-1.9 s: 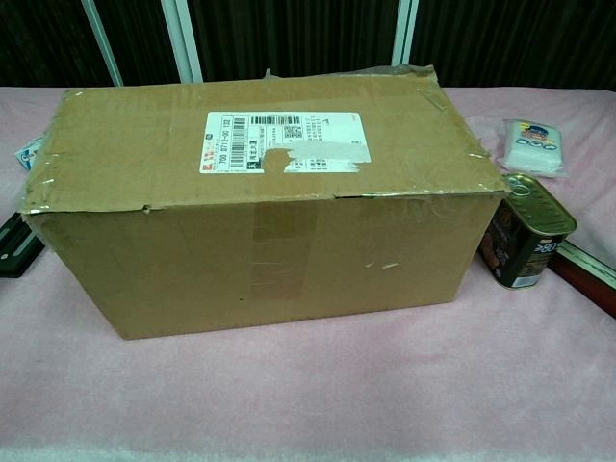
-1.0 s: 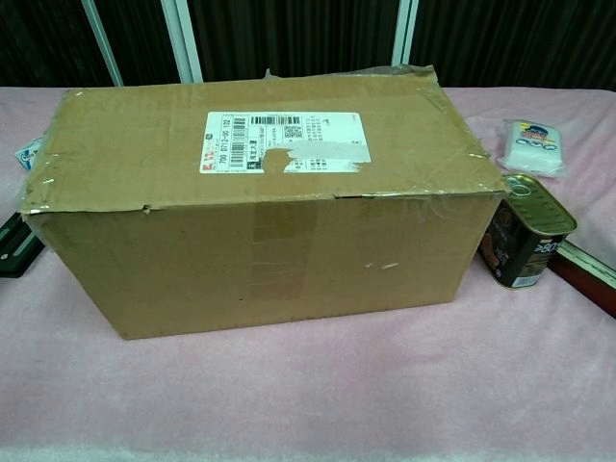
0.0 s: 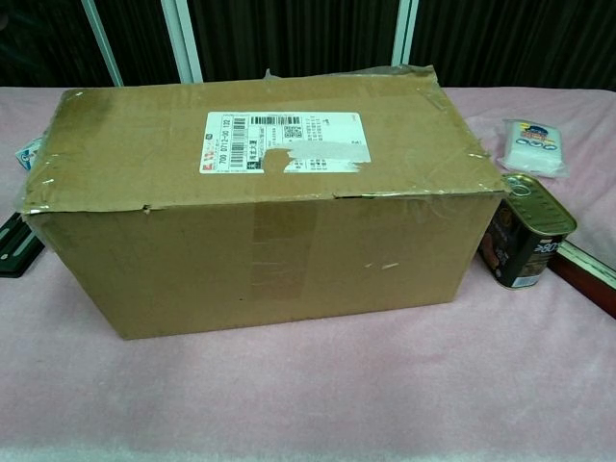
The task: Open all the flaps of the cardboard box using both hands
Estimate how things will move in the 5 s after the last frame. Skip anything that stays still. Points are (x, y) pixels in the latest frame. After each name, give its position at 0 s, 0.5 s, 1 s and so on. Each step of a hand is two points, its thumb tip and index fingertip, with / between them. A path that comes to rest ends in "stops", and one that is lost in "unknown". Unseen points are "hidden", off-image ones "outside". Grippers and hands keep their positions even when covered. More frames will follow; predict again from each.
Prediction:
cardboard box: (267, 200) (267, 200) (267, 198) (266, 186) (266, 173) (269, 168) (277, 167) (286, 170) (288, 218) (279, 245) (273, 243)
left robot hand: outside outside (103, 91)/(139, 72) (115, 62)/(156, 44) outside outside outside outside outside outside outside

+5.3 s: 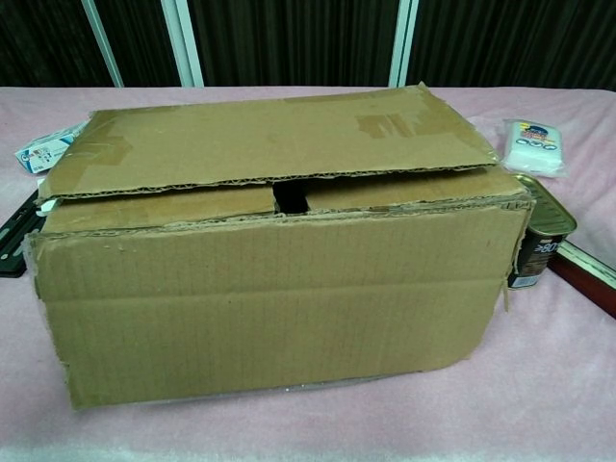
cardboard box: (273, 243) (273, 243) (273, 243) (273, 243) (273, 243) (273, 243) (271, 233) (269, 215) (269, 207) (270, 221) (273, 243)
right robot hand: outside outside (495, 127)/(520, 21) (389, 173)/(373, 7) (357, 193)/(340, 35) (342, 173)/(338, 13) (332, 109)/(337, 0) outside outside outside outside

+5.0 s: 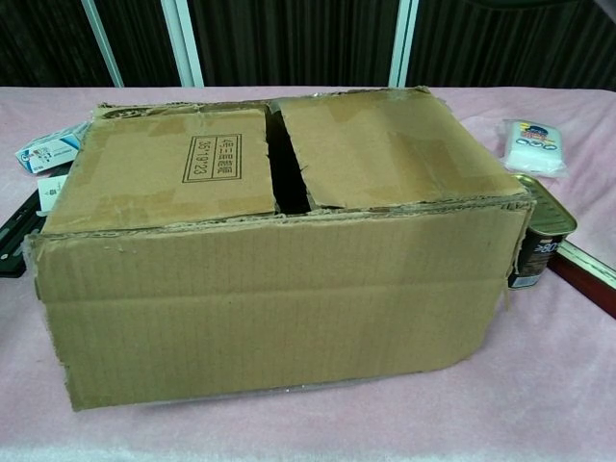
cardboard box: (273, 243) (273, 243) (273, 243) (273, 243) (273, 243) (273, 243) (273, 243) (261, 248) (241, 257) (231, 260) (228, 258)
left robot hand: outside outside outside outside (151, 19)/(184, 42) (257, 64)/(272, 109) (289, 89)/(290, 127) (285, 100)/(268, 143) (270, 92)/(233, 139) (252, 53)/(213, 106) (224, 21)/(188, 69)

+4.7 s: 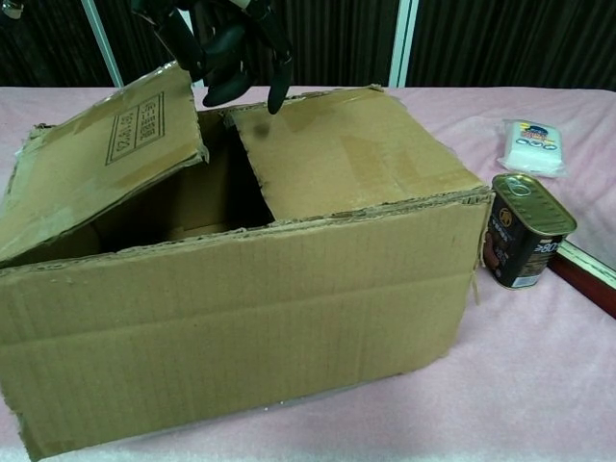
left robot hand: (241, 29)/(205, 85) (210, 14)/(173, 56) (175, 0)/(143, 29) outside outside outside outside outside outside outside outside

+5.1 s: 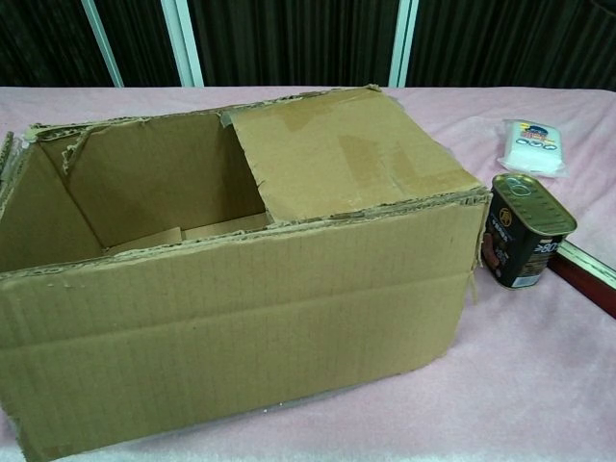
cardboard box: (228, 264) (228, 264) (228, 264) (228, 264) (228, 264) (237, 259) (244, 255) (245, 248) (250, 227) (254, 216) (256, 212)
pink and white toy: hidden hidden hidden hidden hidden hidden hidden (342, 185) (337, 166) (334, 158) (329, 161)
right robot hand: outside outside (226, 115)/(211, 154) (223, 158)/(229, 188) (234, 172)/(252, 194) (224, 170)/(270, 179) (226, 141)/(279, 146) (242, 87)/(293, 92) (262, 27)/(316, 37) outside outside

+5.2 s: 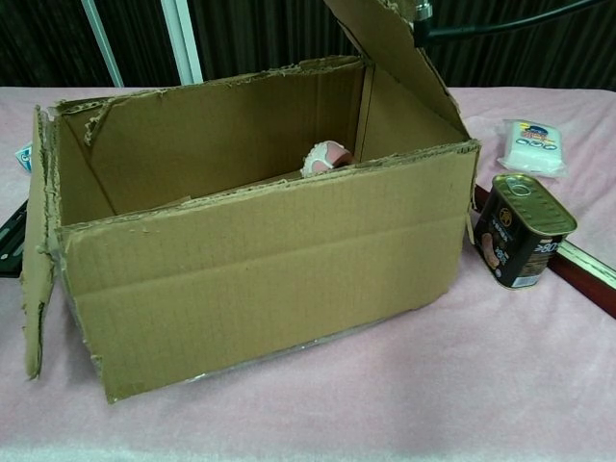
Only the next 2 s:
cardboard box: (257, 213) (259, 212) (263, 210) (267, 209) (271, 209)

